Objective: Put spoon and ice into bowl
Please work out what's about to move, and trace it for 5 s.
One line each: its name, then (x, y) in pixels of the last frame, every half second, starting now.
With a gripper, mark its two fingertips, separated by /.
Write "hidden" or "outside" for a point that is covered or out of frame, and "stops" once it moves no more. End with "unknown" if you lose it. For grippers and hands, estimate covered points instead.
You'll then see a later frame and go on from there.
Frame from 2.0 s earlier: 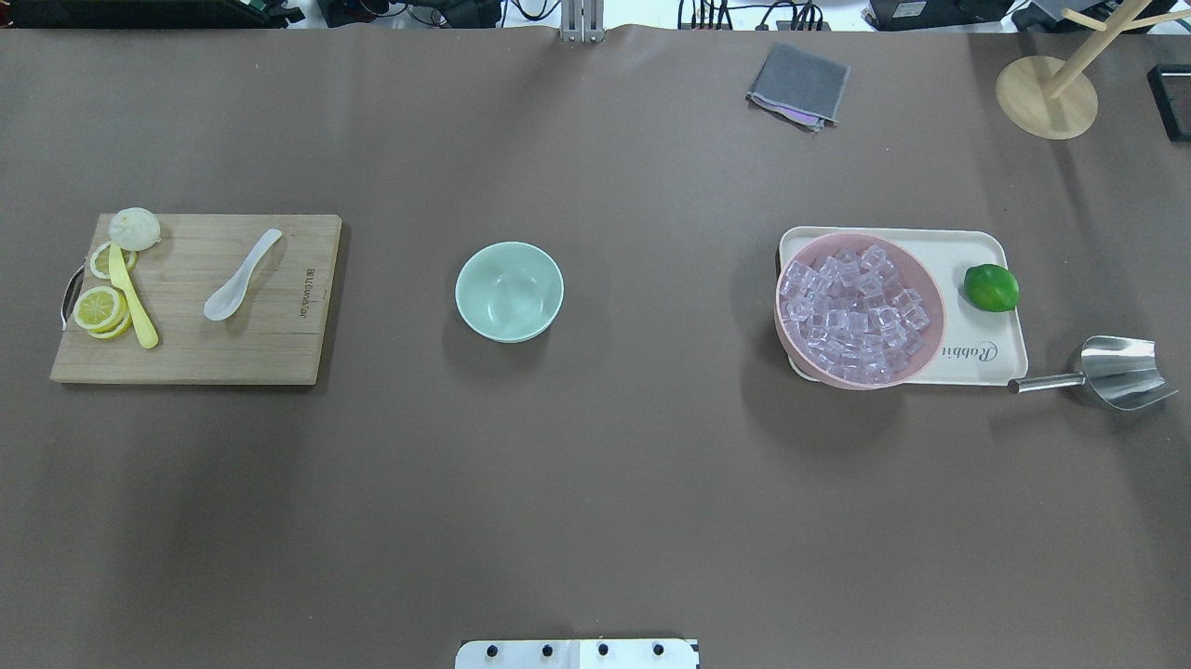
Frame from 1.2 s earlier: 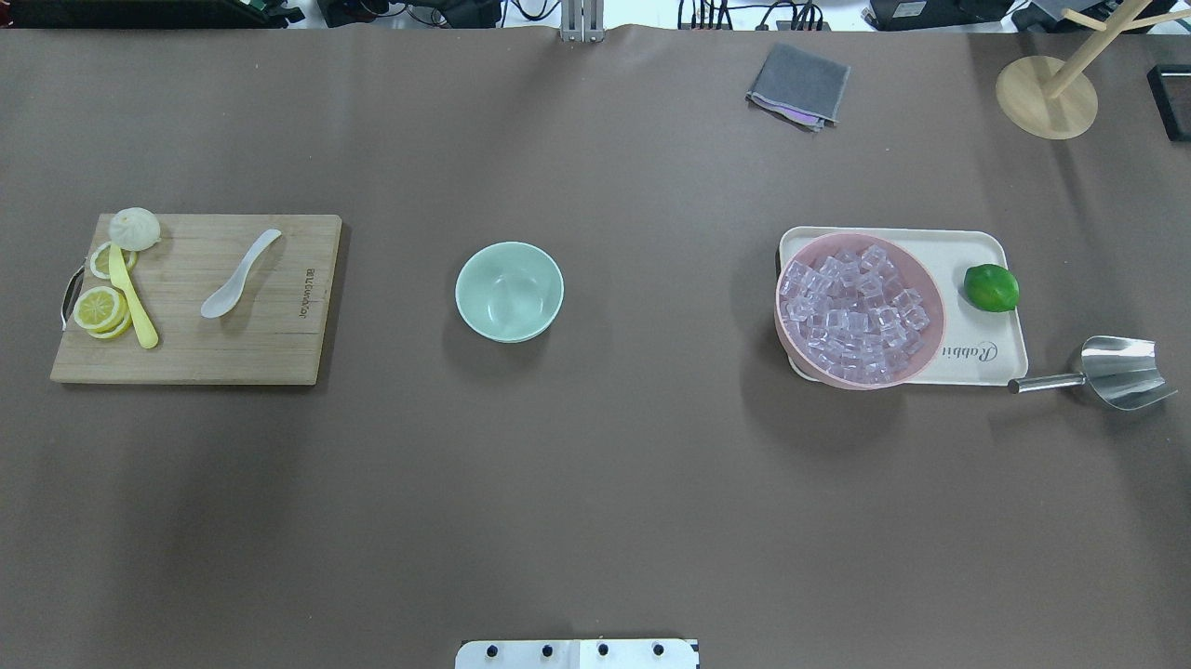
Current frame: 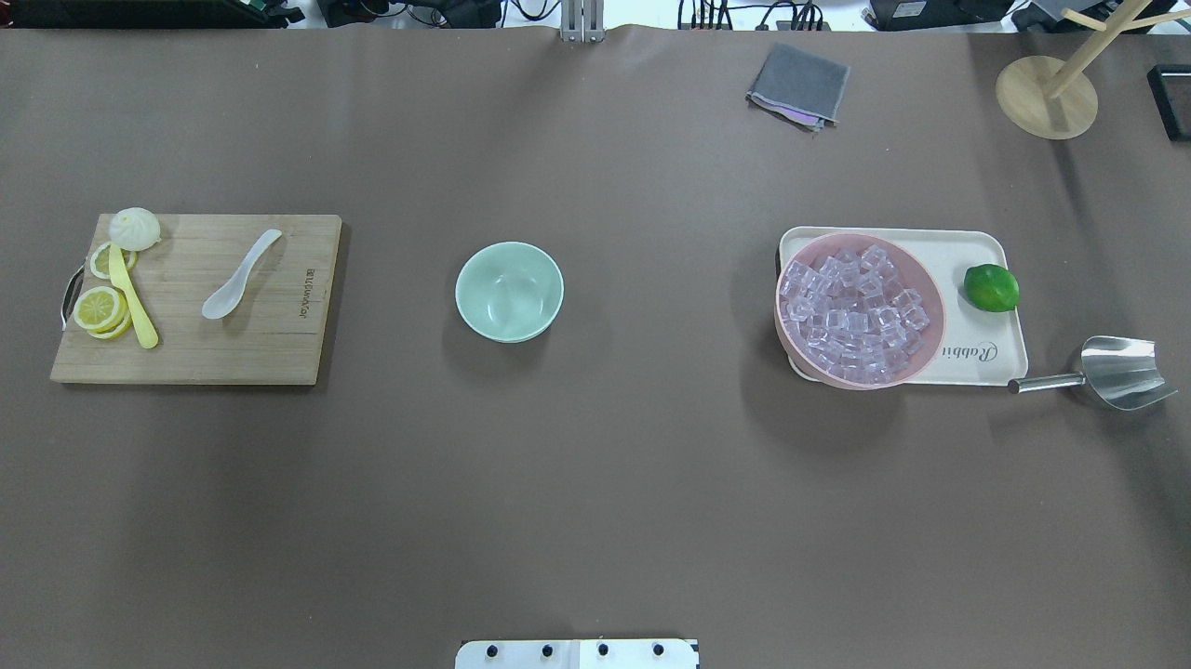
white ceramic spoon: (238, 279) (238, 279) (238, 279) (238, 279) (238, 279) (238, 279) (238, 279) (237, 279) (248, 273) (309, 261) (428, 269)
robot's left gripper: outside outside (27, 143)/(81, 178) (127, 195)/(184, 220) (173, 222)/(230, 243) (205, 243)/(257, 262) (230, 249)/(264, 262) (243, 255)/(266, 264) (256, 255)/(266, 259) (309, 222)/(320, 222) (426, 236)/(437, 232)
robot's right gripper: outside outside (1041, 194)/(1097, 163) (919, 234)/(982, 208) (861, 251)/(930, 235) (828, 260)/(902, 252) stops

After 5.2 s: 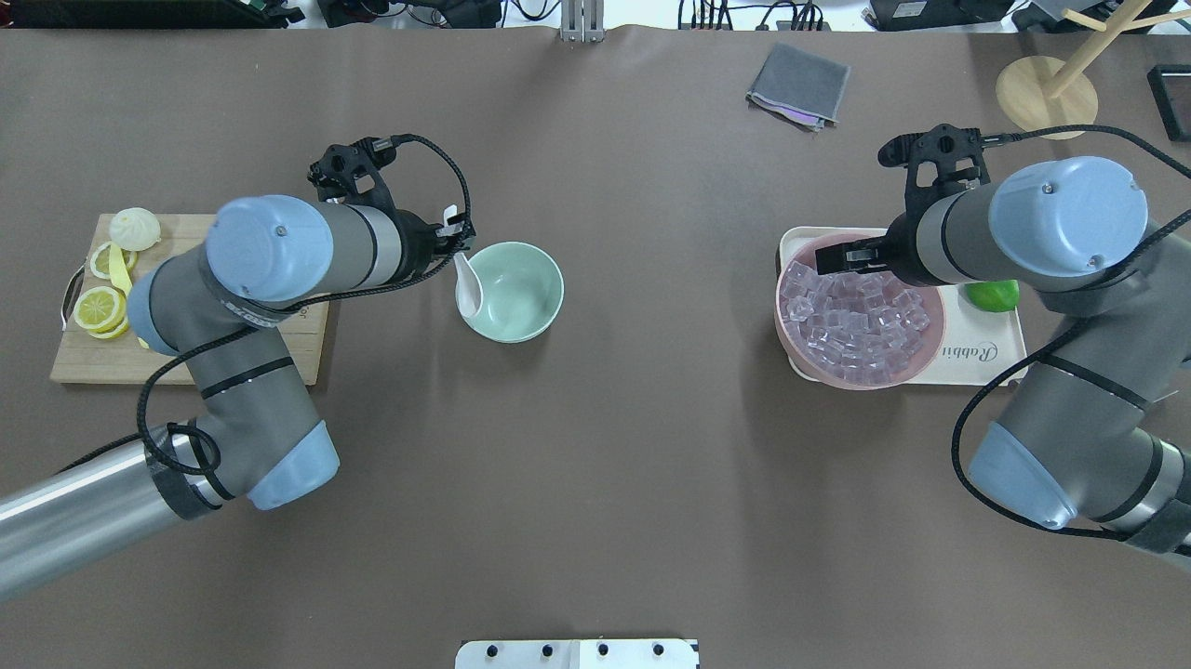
white ceramic spoon: (465, 271) (495, 290) (504, 281) stops
robot's left gripper: (451, 246)/(462, 241) (478, 267)/(491, 262) (479, 278)/(509, 267) (358, 234)/(424, 231) (224, 200)/(289, 213) stops
robot's right gripper: (825, 263)/(898, 255) (822, 264)/(895, 256) (821, 265)/(894, 256) (824, 272)/(898, 269) (818, 288)/(888, 287) (818, 289)/(870, 287) (824, 293)/(876, 288) (843, 327)/(897, 315) (840, 351)/(893, 340) (838, 358)/(891, 347) (840, 361)/(879, 352)

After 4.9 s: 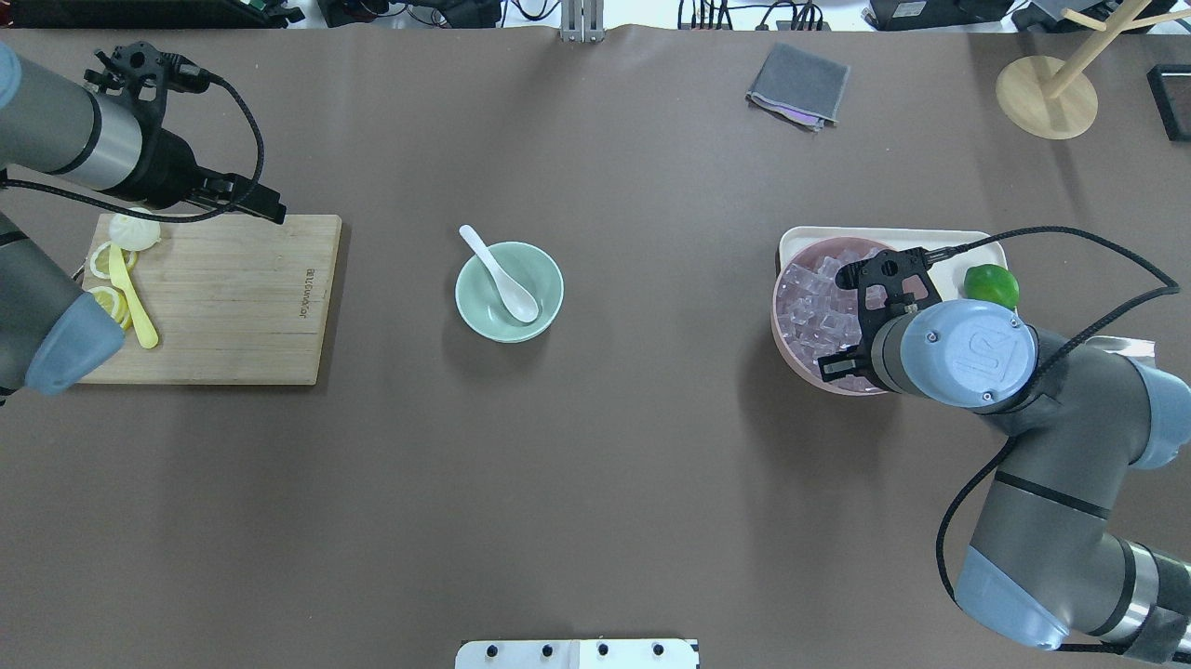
clear ice cube: (826, 368) (825, 368) (776, 329) (722, 286) (670, 260) (620, 255) hidden hidden hidden hidden hidden
robot's left gripper: (218, 203)/(283, 216) (218, 204)/(283, 217) (210, 199)/(274, 212) (82, 139)/(145, 164) outside outside outside outside outside outside outside
robot's right gripper: (836, 362)/(885, 350) (846, 359)/(870, 353) (836, 330)/(860, 325) (769, 280)/(793, 276) (684, 260)/(709, 258) (580, 264)/(605, 264) (498, 290)/(522, 291) (489, 301)/(512, 302) (486, 302)/(525, 303) (504, 248)/(574, 251) (665, 196)/(737, 191)

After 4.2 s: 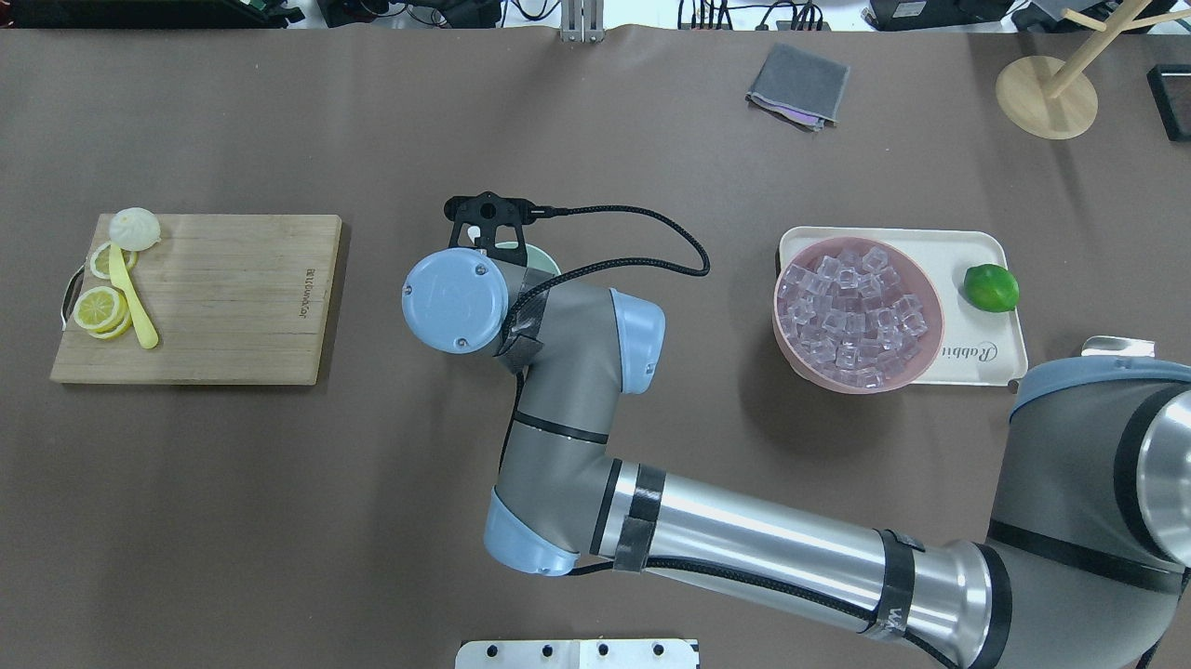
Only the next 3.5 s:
robot's right gripper: (479, 290)/(539, 292) (554, 225)/(625, 225) (752, 174)/(824, 165) (1004, 190)/(1076, 166) outside outside outside outside

